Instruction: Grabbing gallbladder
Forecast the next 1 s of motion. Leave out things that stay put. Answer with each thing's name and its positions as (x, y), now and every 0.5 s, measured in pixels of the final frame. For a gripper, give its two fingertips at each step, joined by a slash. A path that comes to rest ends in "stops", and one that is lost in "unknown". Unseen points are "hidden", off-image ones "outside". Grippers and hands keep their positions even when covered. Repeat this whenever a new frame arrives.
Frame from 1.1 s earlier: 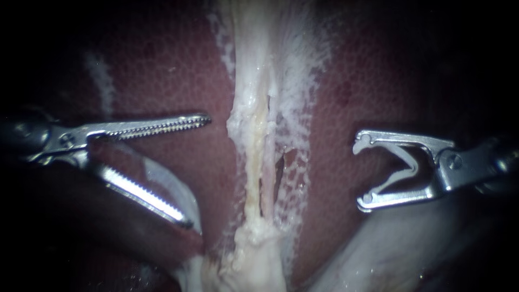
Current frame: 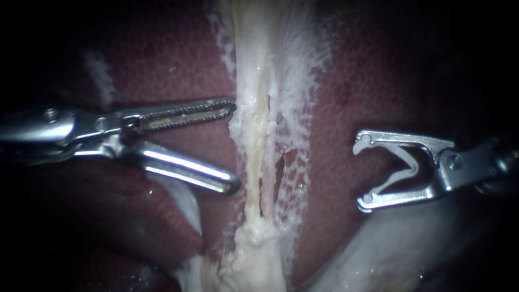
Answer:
left gripper: (234, 105)/(239, 186) (246, 111)/(254, 144) (249, 113)/(254, 122)

